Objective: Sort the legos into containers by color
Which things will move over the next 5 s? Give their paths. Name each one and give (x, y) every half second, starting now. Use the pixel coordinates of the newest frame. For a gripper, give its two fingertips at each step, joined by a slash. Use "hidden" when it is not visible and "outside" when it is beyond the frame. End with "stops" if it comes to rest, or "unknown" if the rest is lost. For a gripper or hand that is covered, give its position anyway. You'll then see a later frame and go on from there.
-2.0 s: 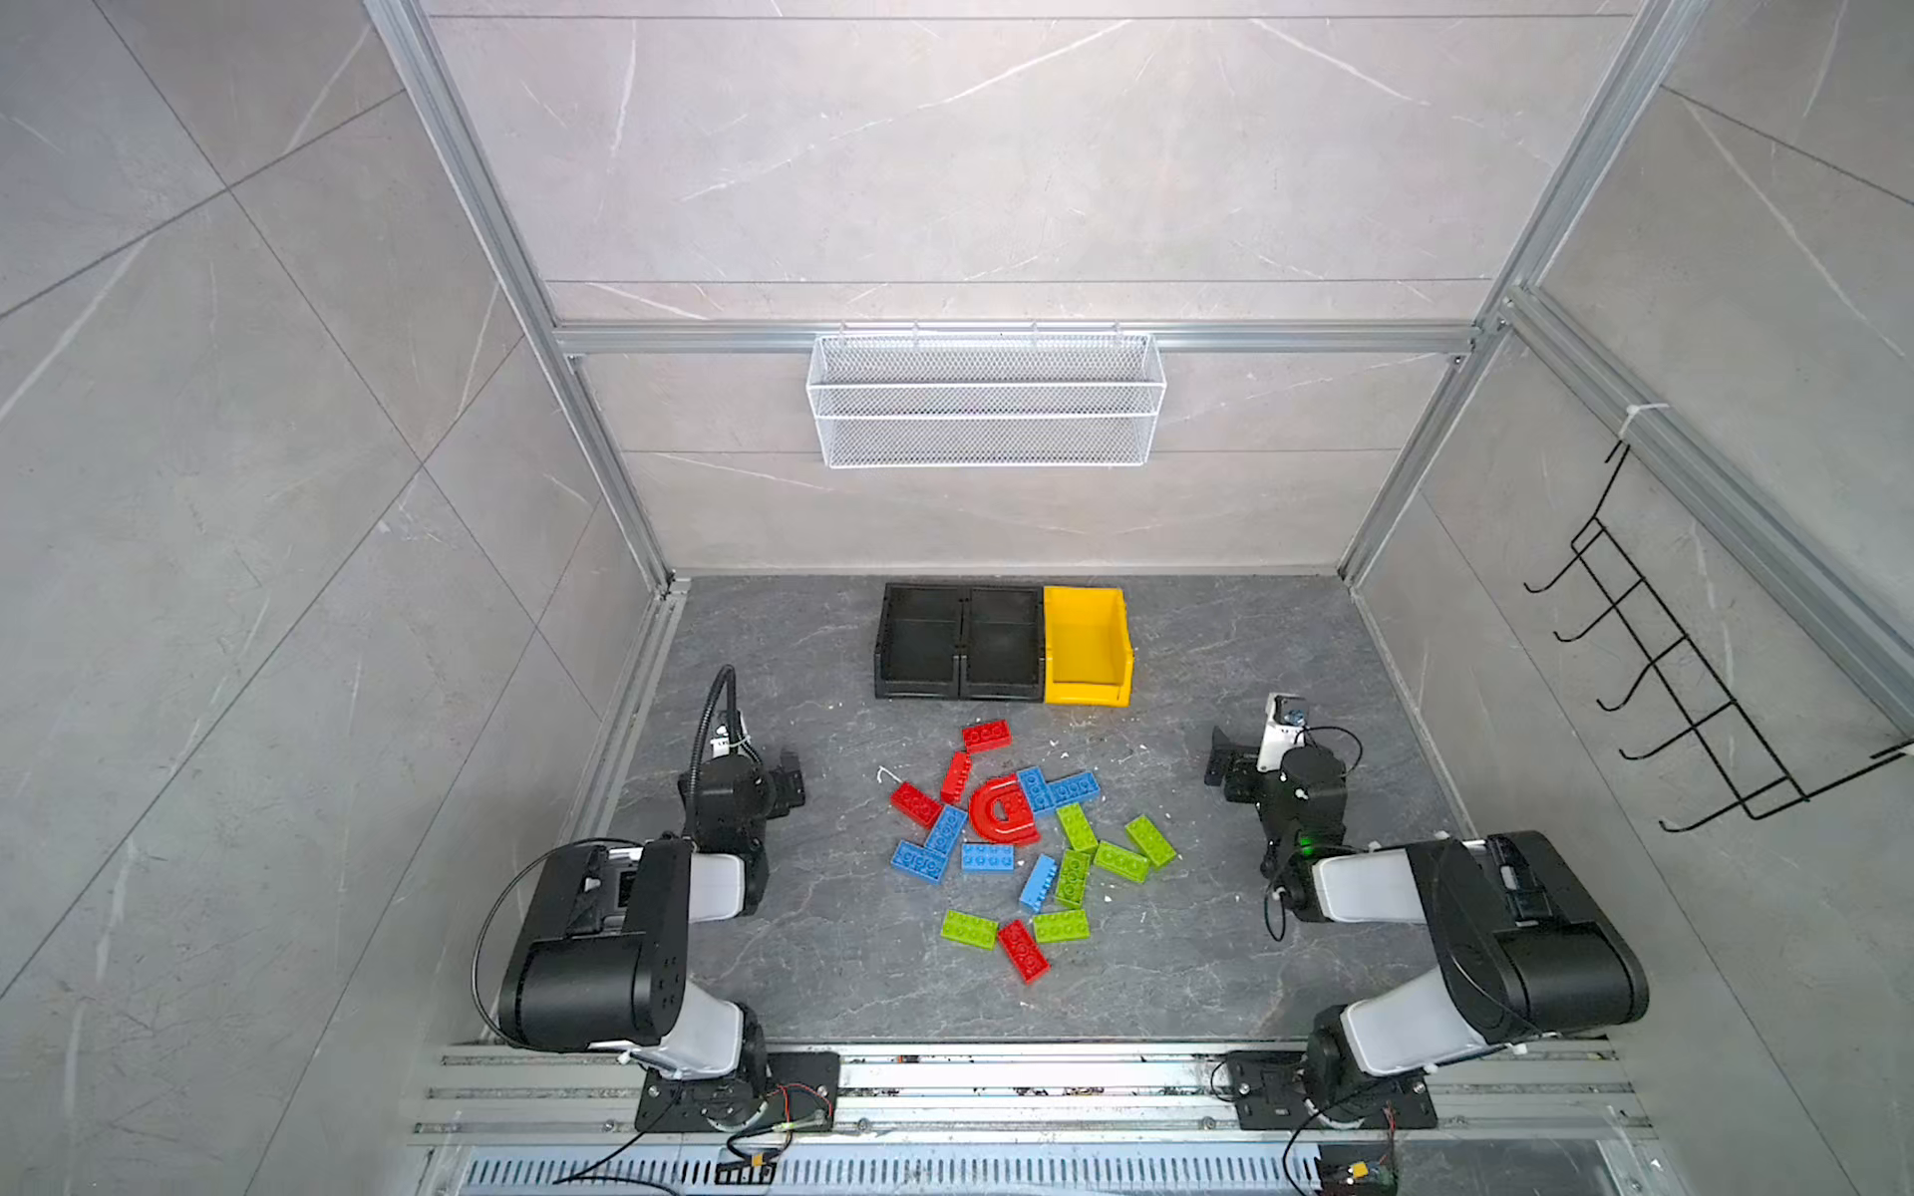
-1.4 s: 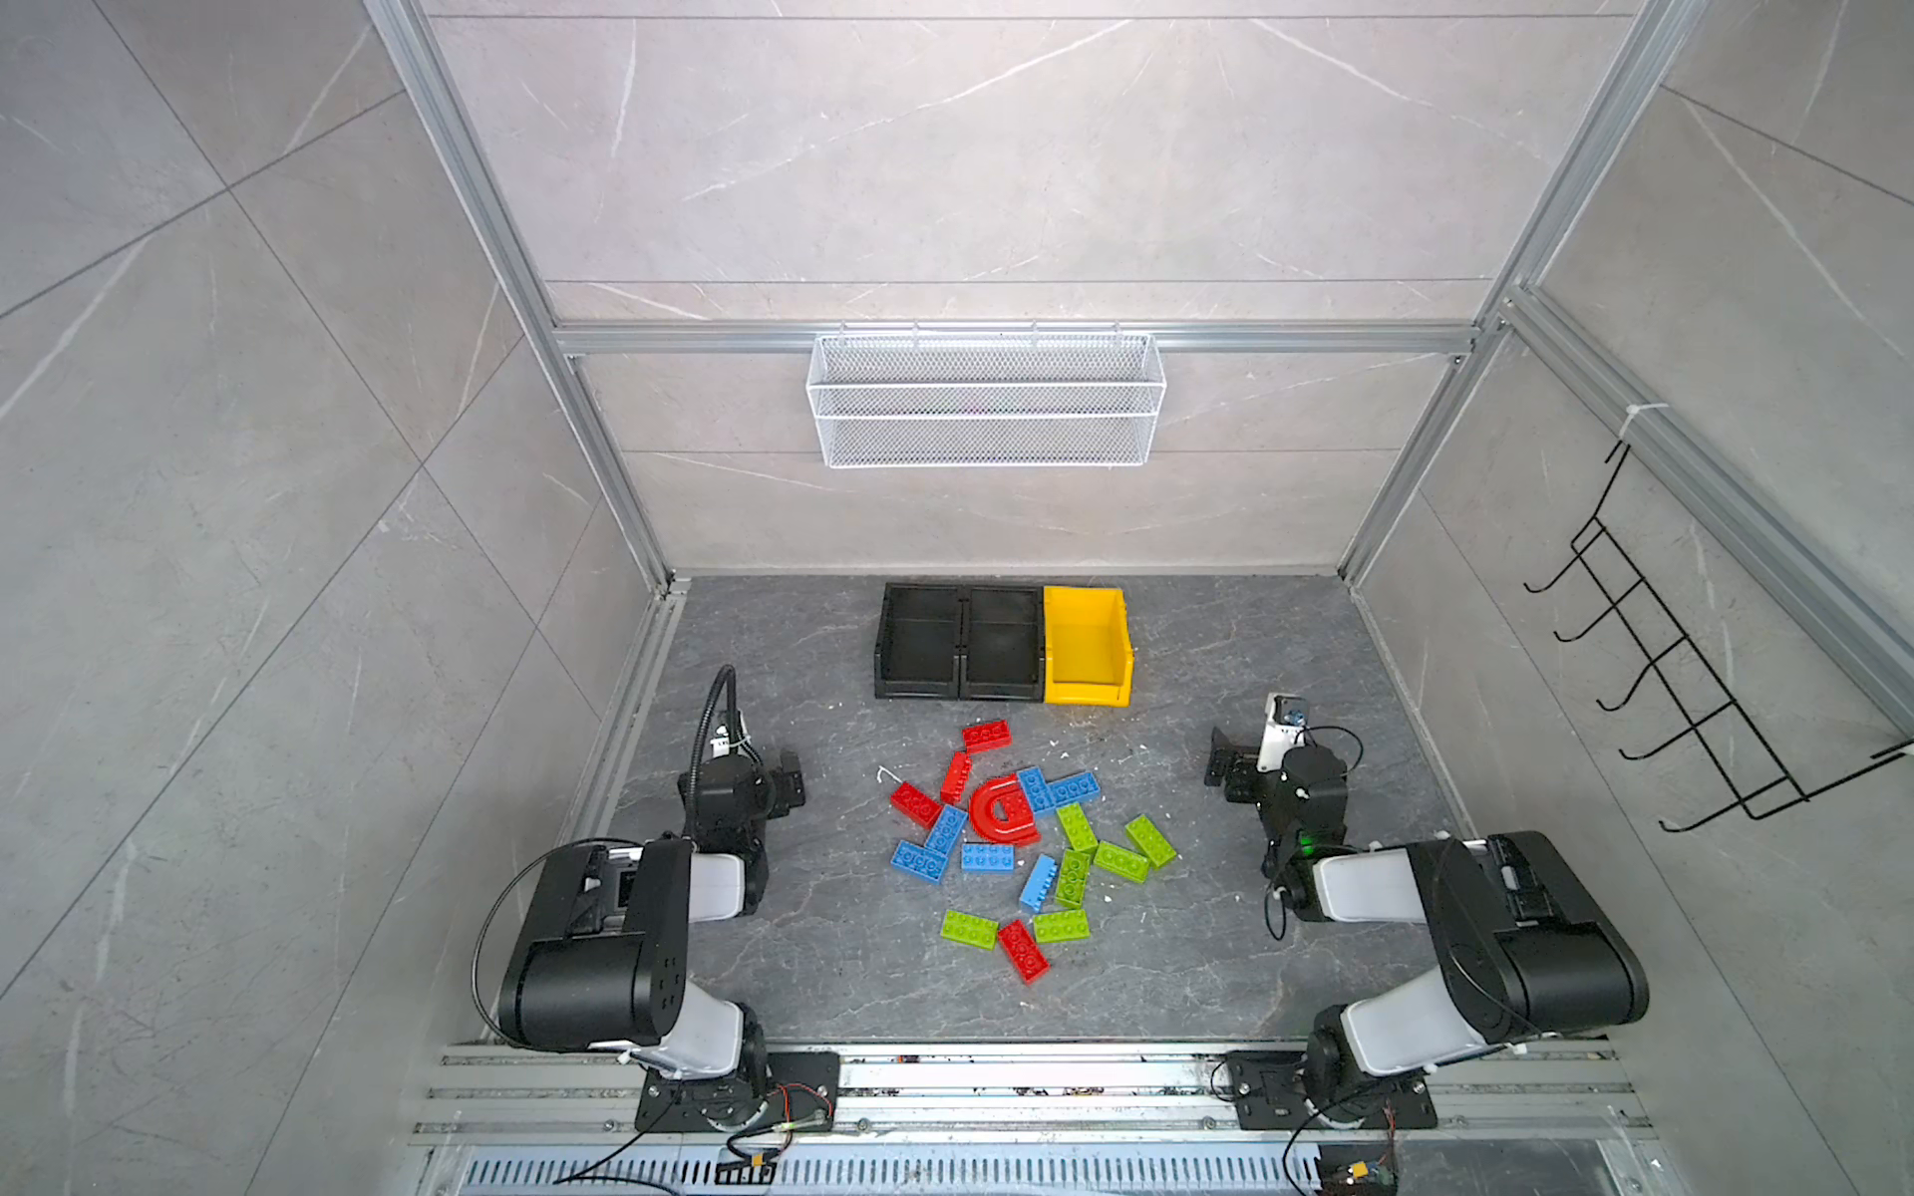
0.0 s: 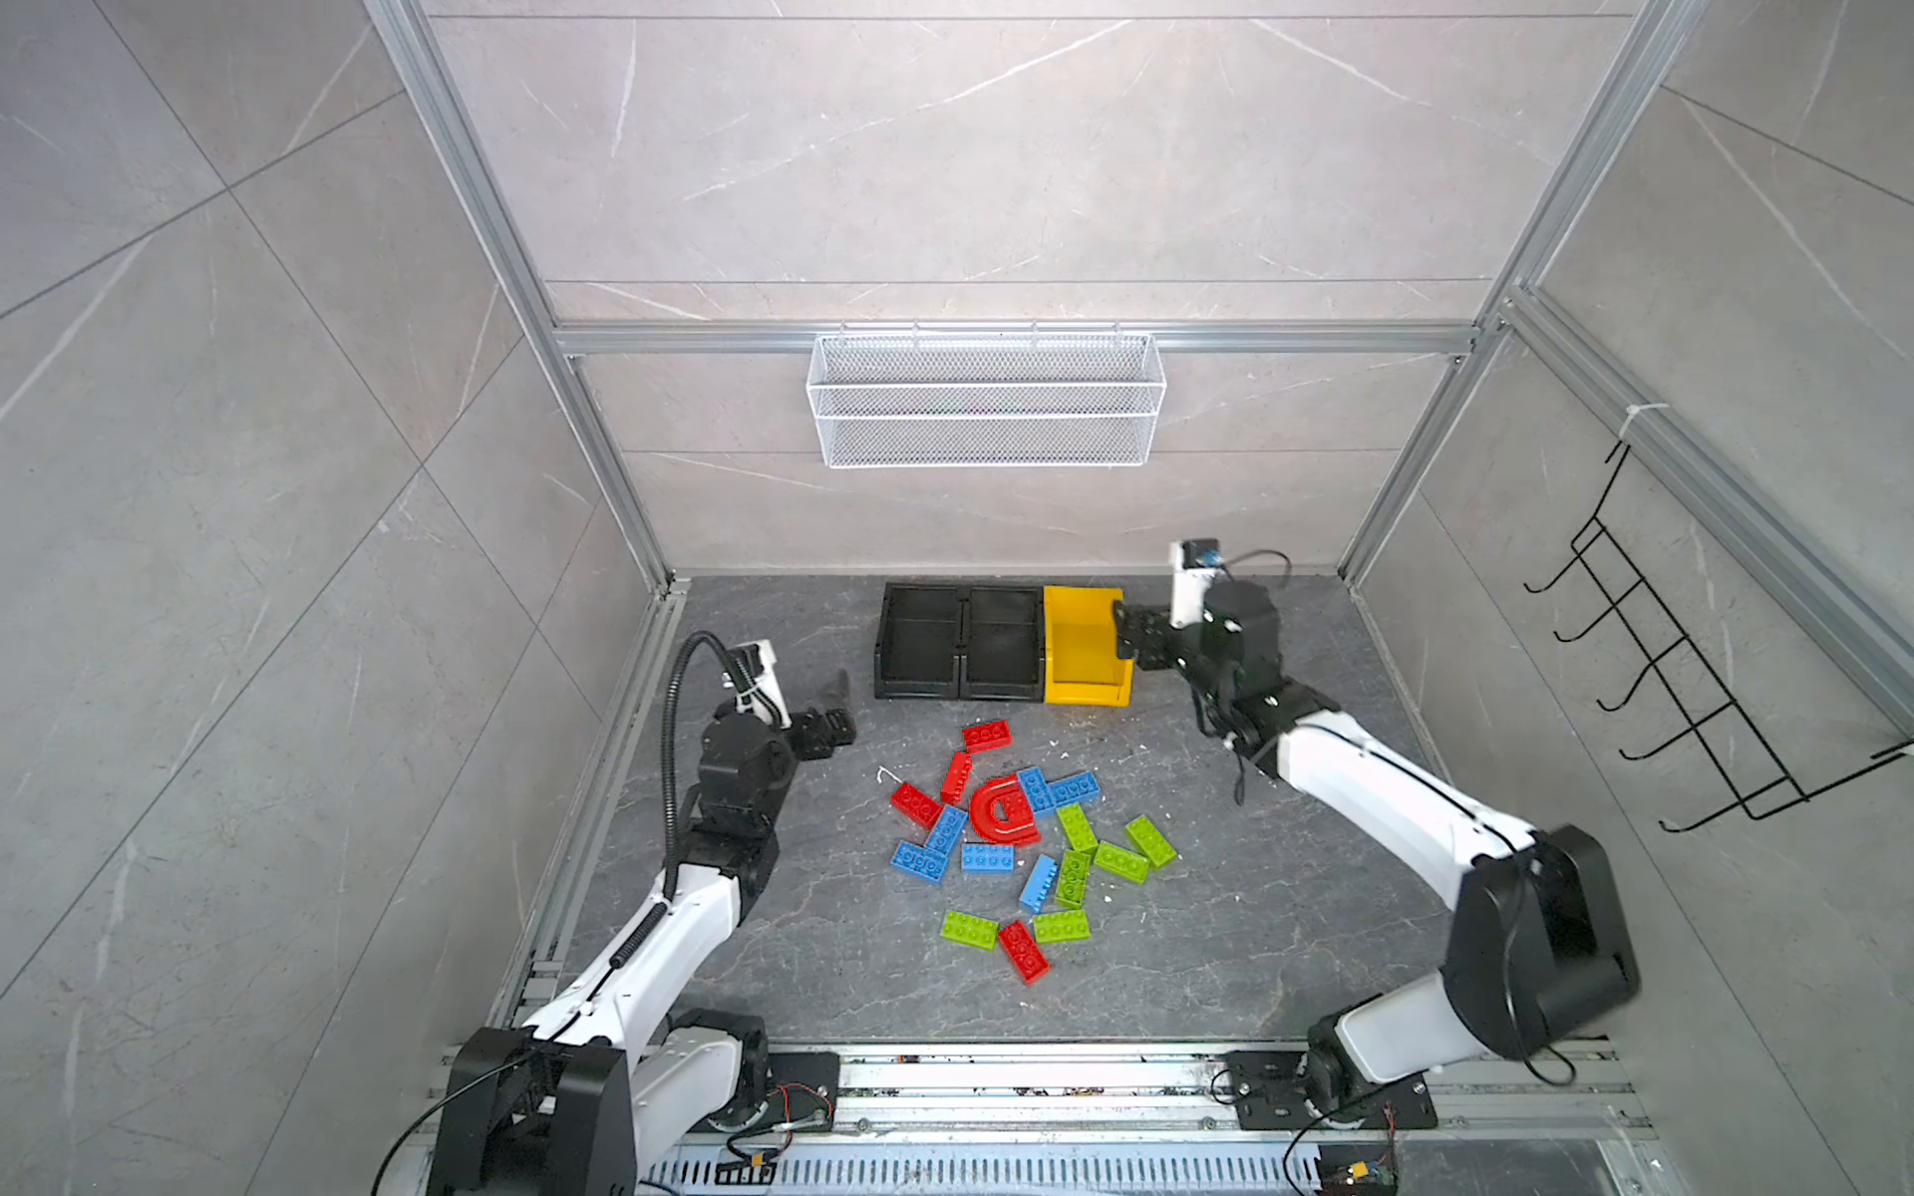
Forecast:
black bin: (918, 640) (918, 640) (915, 640) (936, 697) stops
black bin: (1002, 643) (1002, 643) (999, 643) (1023, 688) stops
yellow bin: (1088, 646) (1088, 646) (1086, 646) (1110, 679) stops
green lego brick: (1151, 840) (1151, 840) (1151, 840) (1151, 840) (1151, 840) (1151, 840) (1150, 840) (1148, 840) hidden hidden (1104, 706)
robot's left gripper: (769, 685)/(842, 675) (797, 745)/(871, 736) (781, 755)/(857, 742) (779, 758)/(855, 744) (785, 753)/(861, 741) (815, 752)/(888, 745) stops
robot's right gripper: (1117, 608)/(1180, 604) (1008, 630)/(1060, 625) (1022, 648)/(1051, 645) (1058, 698)/(1076, 696) (1069, 682)/(1111, 678) (1138, 814)/(1183, 808) (1129, 843)/(1170, 837) (1129, 843)/(1157, 840) (1131, 767)/(1156, 765) (1108, 670)/(1131, 670) (1104, 679)/(1139, 678)

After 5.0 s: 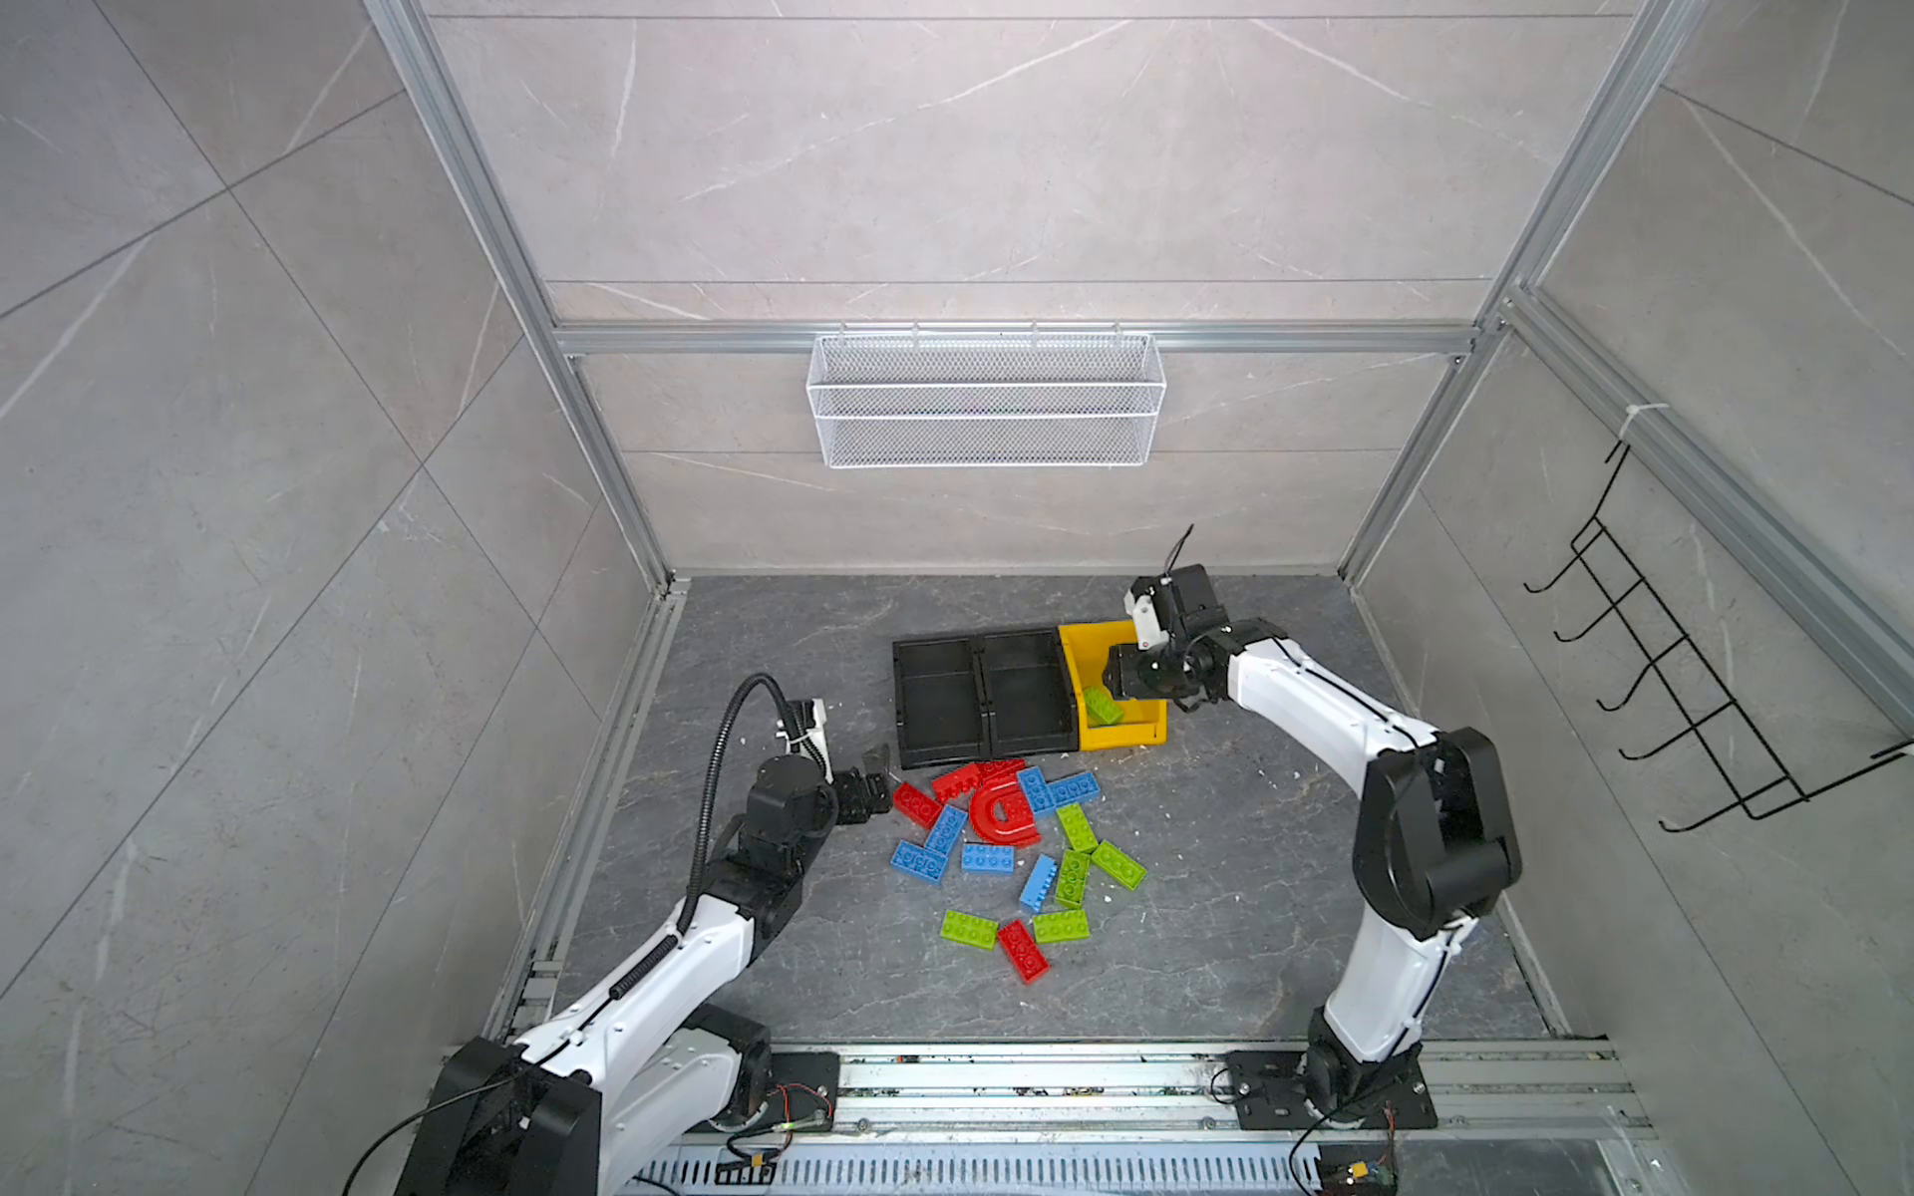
green lego brick: (1119, 864) (1119, 864) (1119, 864) (1119, 865) (1119, 867) hidden hidden (1113, 691) hidden (1113, 691) (1113, 691)
robot's right gripper: (1104, 679)/(1139, 678) (1114, 821)/(1151, 807) (1109, 863)/(1147, 848) (1097, 878)/(1136, 866) (1105, 874)/(1129, 868) (1124, 815)/(1147, 812) (1108, 684)/(1129, 683) (1098, 665)/(1133, 664) (1070, 785)/(1106, 773) (1069, 823)/(1106, 809) (1059, 831)/(1095, 817)

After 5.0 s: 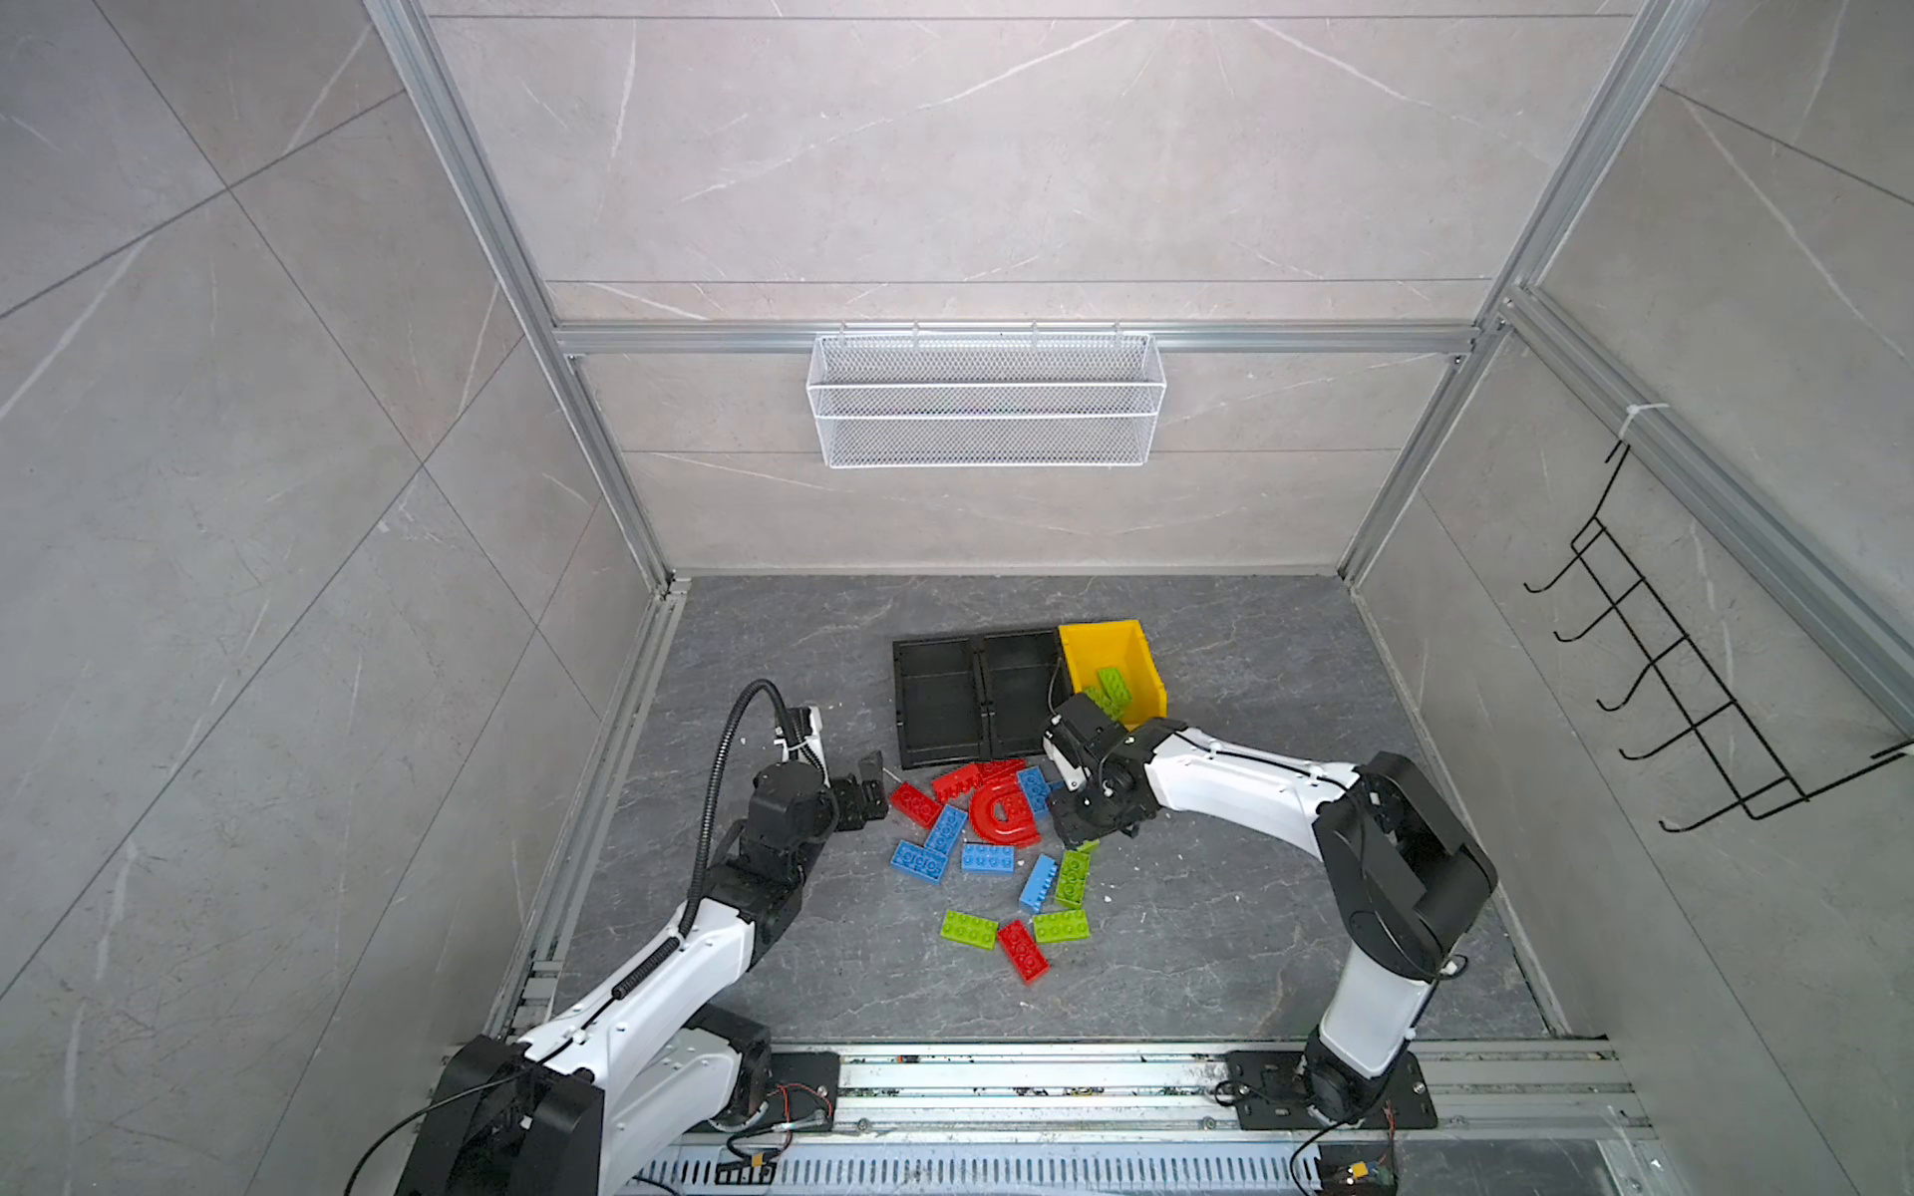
green lego brick: (1077, 828) (1077, 828) (1088, 804) hidden (1128, 681) (1128, 700) stops
robot's right gripper: (1059, 831)/(1095, 817) (1060, 824)/(1084, 815) (1072, 796)/(1095, 789) (1107, 688)/(1130, 686) (1105, 663)/(1131, 662) (1104, 674)/(1143, 672) (1088, 821)/(1130, 814) (1058, 874)/(1097, 867) (1055, 887)/(1093, 880) (1058, 888)/(1091, 881) (1076, 882)/(1096, 878)

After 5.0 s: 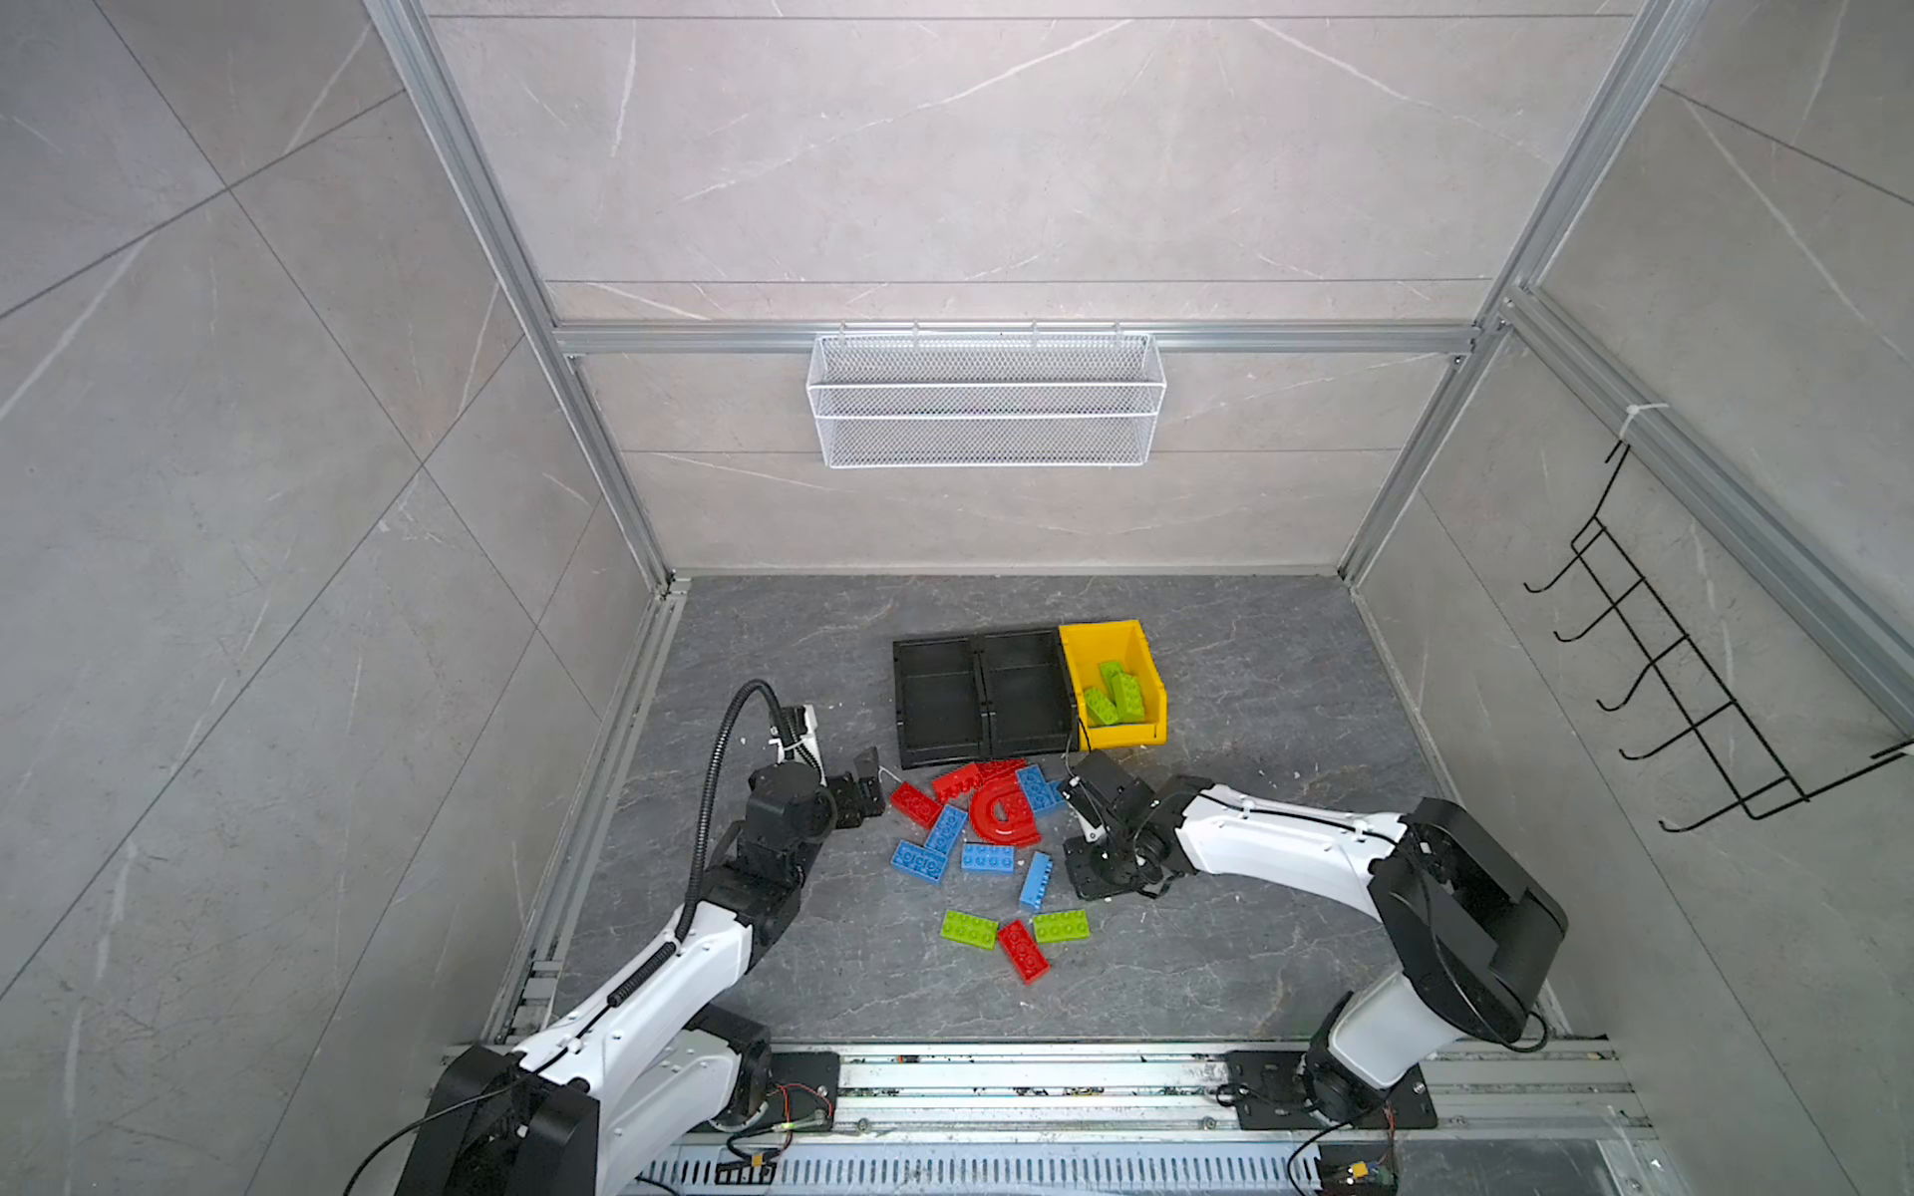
robot's right gripper: (1076, 882)/(1096, 878) (1100, 780)/(1120, 777) (1105, 661)/(1124, 660) (1089, 649)/(1119, 647) (1094, 722)/(1134, 714) (1060, 898)/(1097, 872) (1026, 898)/(1068, 880) (1011, 890)/(1053, 877) (1027, 887)/(1060, 878) (1047, 879)/(1065, 874) (1062, 817)/(1081, 814)

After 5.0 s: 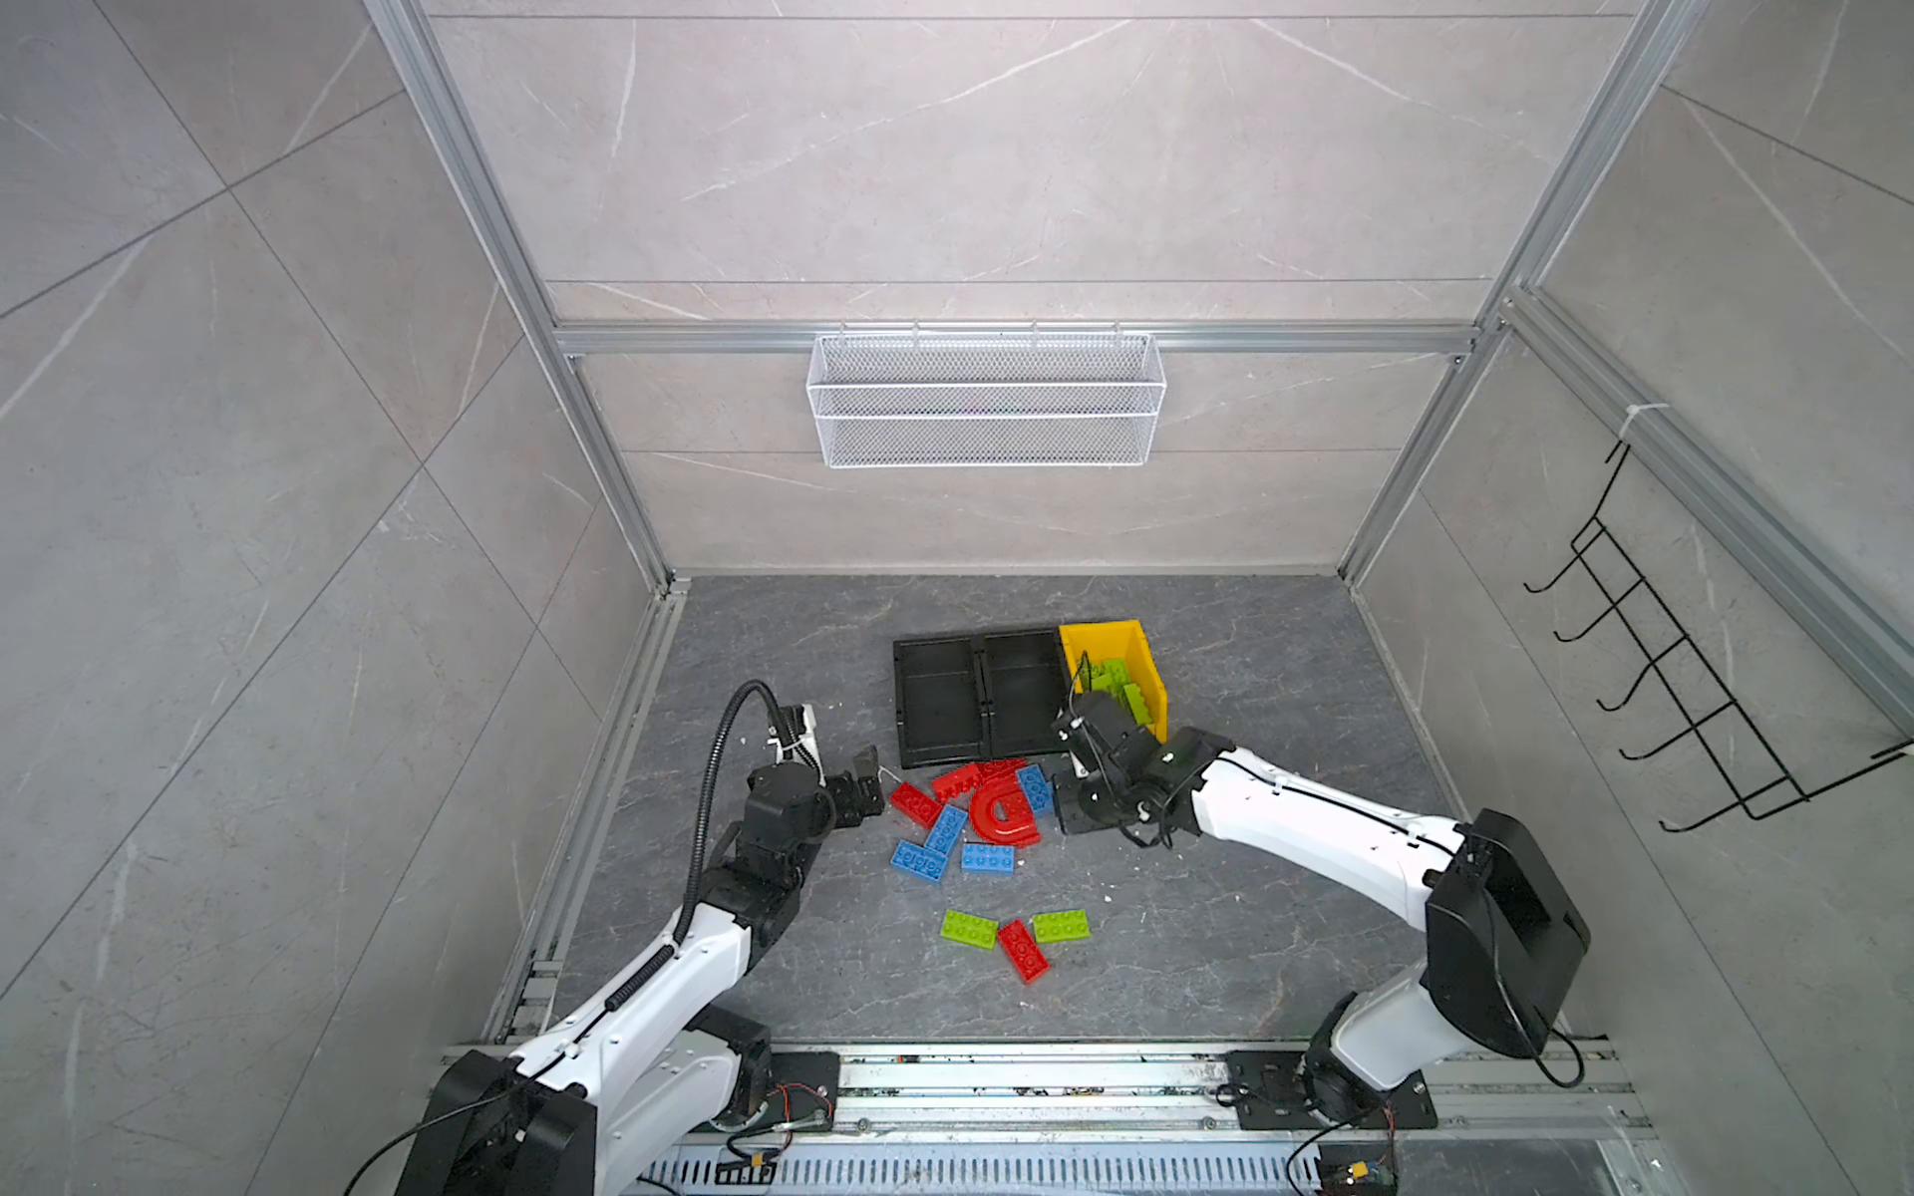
green lego brick: (1059, 927) (1059, 927) (1059, 927) (1059, 927) (1059, 927) (1058, 927) (1056, 927) hidden (1071, 882) stops
robot's right gripper: (1061, 807)/(1080, 804) (1037, 698)/(1053, 695) (1021, 683)/(1049, 679) (1070, 746)/(1100, 740) (1076, 905)/(1096, 897) (1058, 953)/(1074, 945) (1038, 943)/(1054, 937) (1024, 897)/(1055, 890) (1041, 874)/(1080, 848) (1047, 889)/(1083, 855) (1045, 900)/(1080, 864)

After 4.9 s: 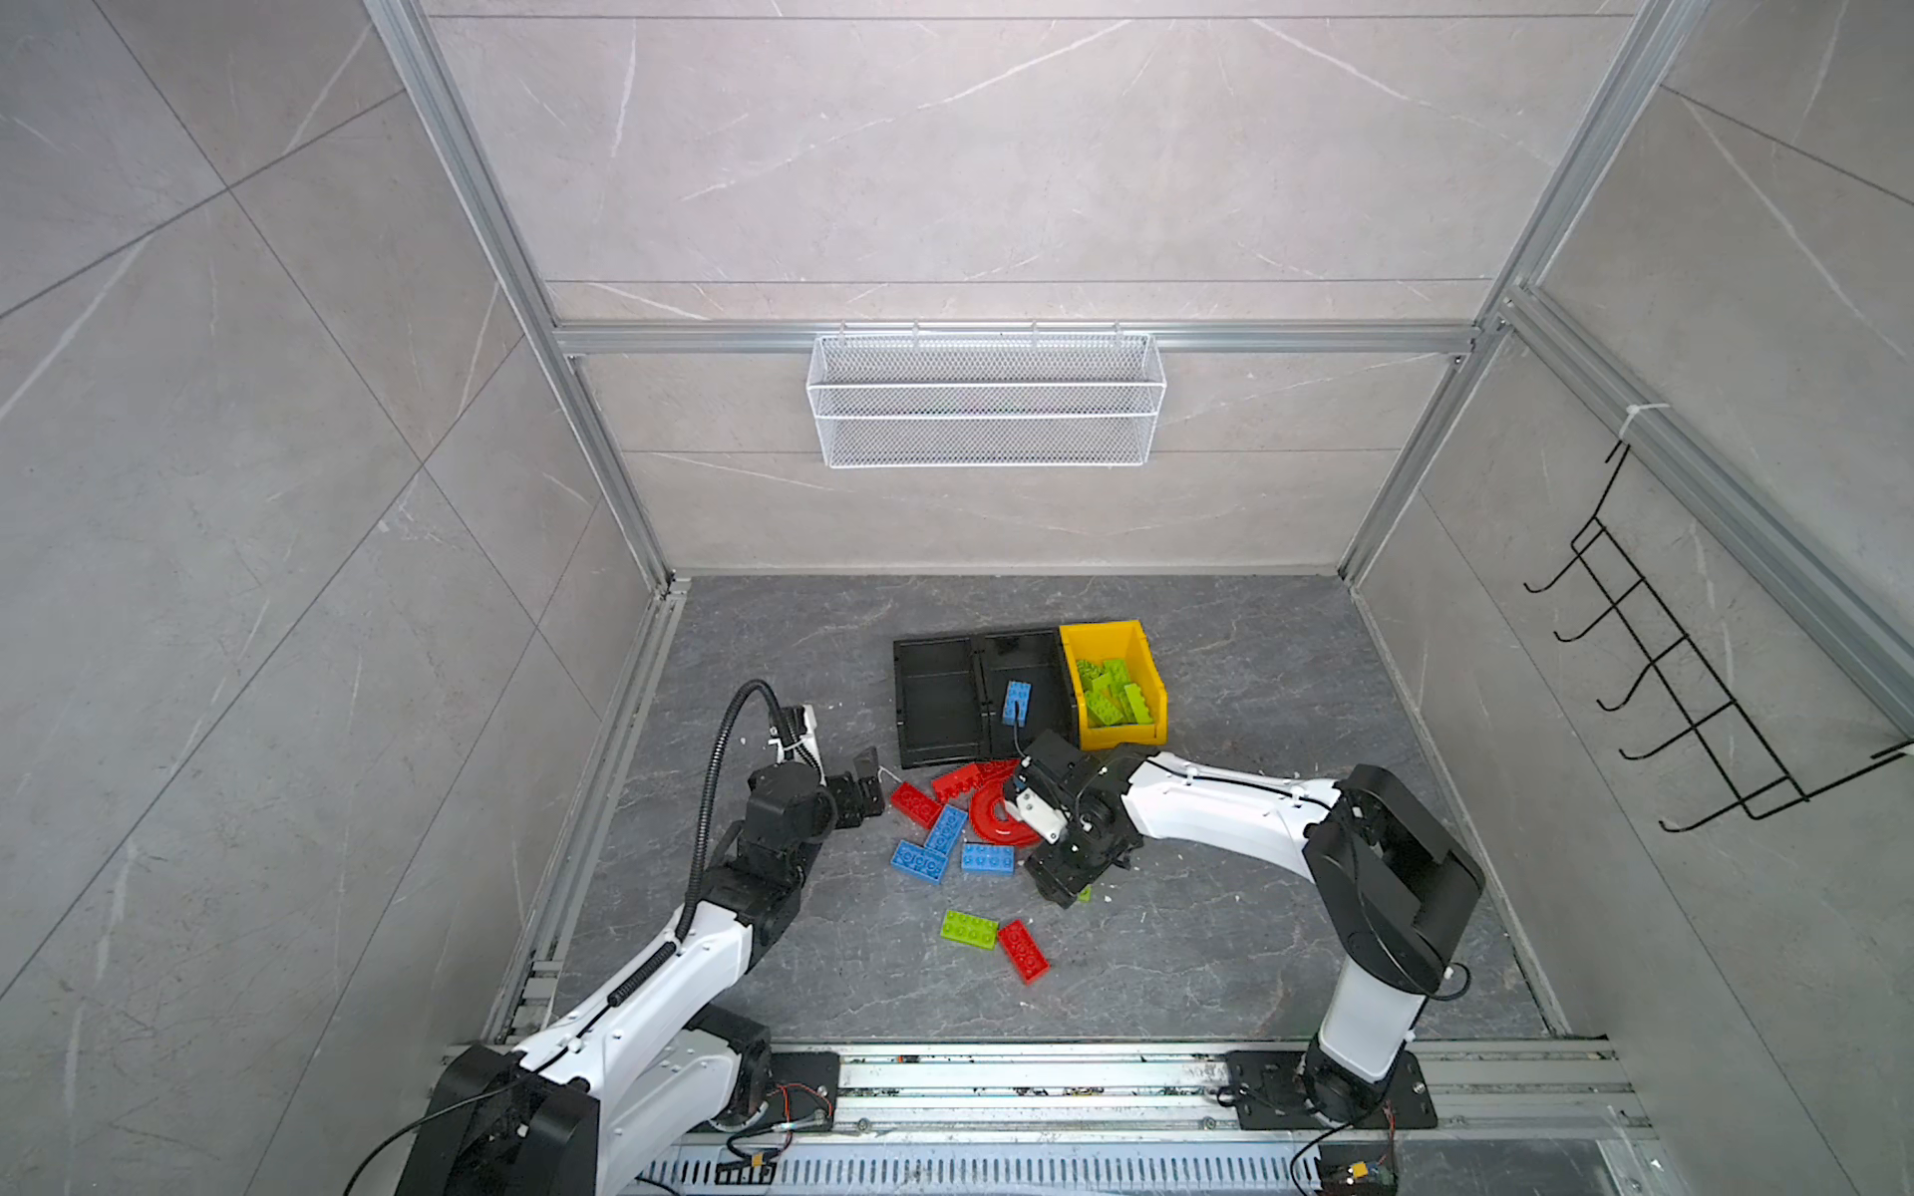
green lego brick: (1071, 882) (1068, 882) (1066, 880) hidden hidden (1113, 675) (1110, 688) hidden (1110, 691) stops
robot's right gripper: (1046, 895)/(1081, 861) (1051, 896)/(1077, 870) (1050, 891)/(1070, 877) (1074, 805)/(1096, 797) (1097, 678)/(1119, 675) (1092, 662)/(1125, 660) (1086, 695)/(1124, 688) (1010, 892)/(1045, 862) (997, 939)/(1031, 906) (1002, 967)/(1036, 932) (1013, 965)/(1037, 940)

